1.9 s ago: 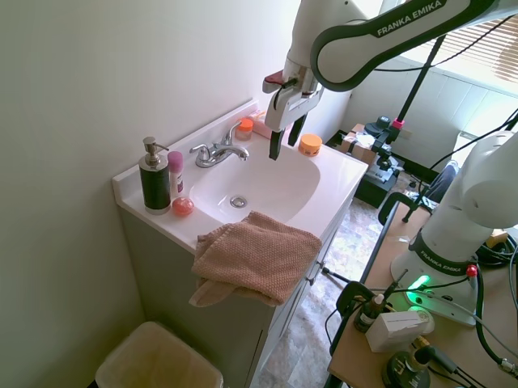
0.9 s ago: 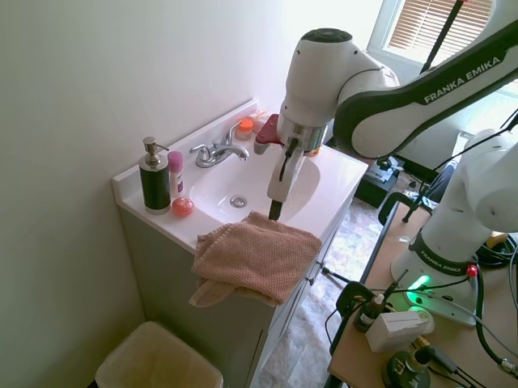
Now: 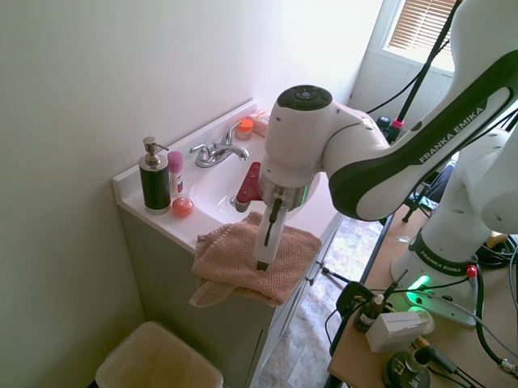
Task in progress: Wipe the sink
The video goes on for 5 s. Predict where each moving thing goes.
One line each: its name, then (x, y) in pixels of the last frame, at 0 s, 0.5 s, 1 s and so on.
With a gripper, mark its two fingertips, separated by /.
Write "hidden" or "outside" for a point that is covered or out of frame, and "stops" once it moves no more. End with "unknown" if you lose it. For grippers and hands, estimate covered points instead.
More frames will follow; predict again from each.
pink textured towel: (254, 259) (254, 260) (254, 260) (255, 260) (255, 259) (255, 246) (261, 227) (268, 208) (270, 194) (271, 182) (270, 179)
gripper: (276, 237)/(267, 268) (265, 233)/(253, 262) (267, 233)/(255, 261) (268, 233)/(255, 261) (266, 238)/(259, 254) (261, 231)/(258, 237) (256, 206)/(253, 210) (275, 195)/(272, 199) (281, 178)/(278, 182) (274, 166)/(272, 170) (273, 161)/(270, 165)

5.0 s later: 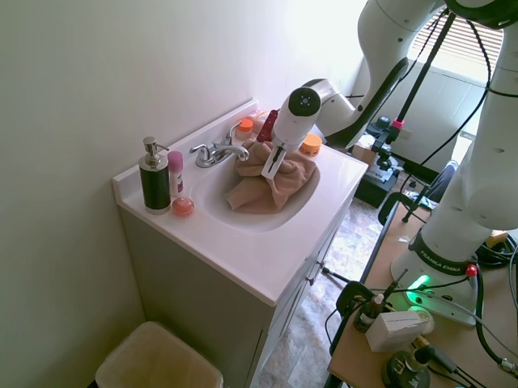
pink textured towel: (270, 179) (264, 182) (256, 193) (247, 205) (254, 208) (258, 208) (269, 202) (277, 210) (283, 228) (284, 237) (282, 241)
gripper: (273, 161)/(270, 165) (269, 170)/(266, 174) (256, 191)/(254, 196) (247, 207)/(244, 212) (262, 213)/(259, 218) (267, 211)/(264, 215) (282, 187)/(279, 192) (292, 198)/(290, 204) (302, 214)/(301, 220) (297, 218)/(295, 224) (291, 221)/(289, 227)

